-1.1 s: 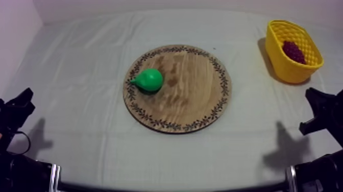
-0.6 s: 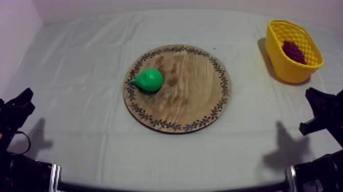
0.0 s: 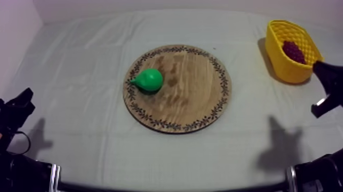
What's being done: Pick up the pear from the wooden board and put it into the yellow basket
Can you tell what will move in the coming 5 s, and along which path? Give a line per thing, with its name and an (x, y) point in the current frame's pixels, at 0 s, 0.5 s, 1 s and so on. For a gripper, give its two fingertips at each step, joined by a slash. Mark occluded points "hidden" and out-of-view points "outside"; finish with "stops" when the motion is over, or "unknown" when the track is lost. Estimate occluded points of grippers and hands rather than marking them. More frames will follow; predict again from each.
green pear: (148, 80) (148, 80) (148, 80) (148, 80) (148, 80) (148, 80) (148, 80) (148, 80) (148, 80) (148, 80) (150, 69)
robot's right gripper: (316, 68)/(317, 68) (304, 13)/(305, 12) outside outside (157, 8)/(157, 8) (149, 39)/(149, 38) (143, 57)/(153, 26) (146, 66)/(155, 30) (153, 82)/(160, 50) (151, 92)/(157, 62) (151, 90)/(156, 69)

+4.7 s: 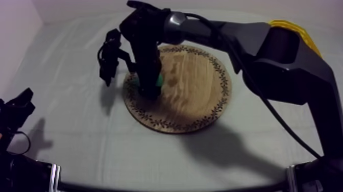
green pear: (148, 80) (151, 62) (165, 20) (232, 4) (307, 7) (297, 39) (291, 59) stops
robot's right gripper: (151, 94)/(157, 65) (150, 87)/(155, 67) (165, 34)/(175, 14) outside (295, 7)/(313, 5) (291, 50)/(310, 47) (285, 38)/(309, 34) (299, 13)/(318, 10) (315, 33)/(327, 29) (311, 82)/(316, 79) (311, 92)/(312, 92)

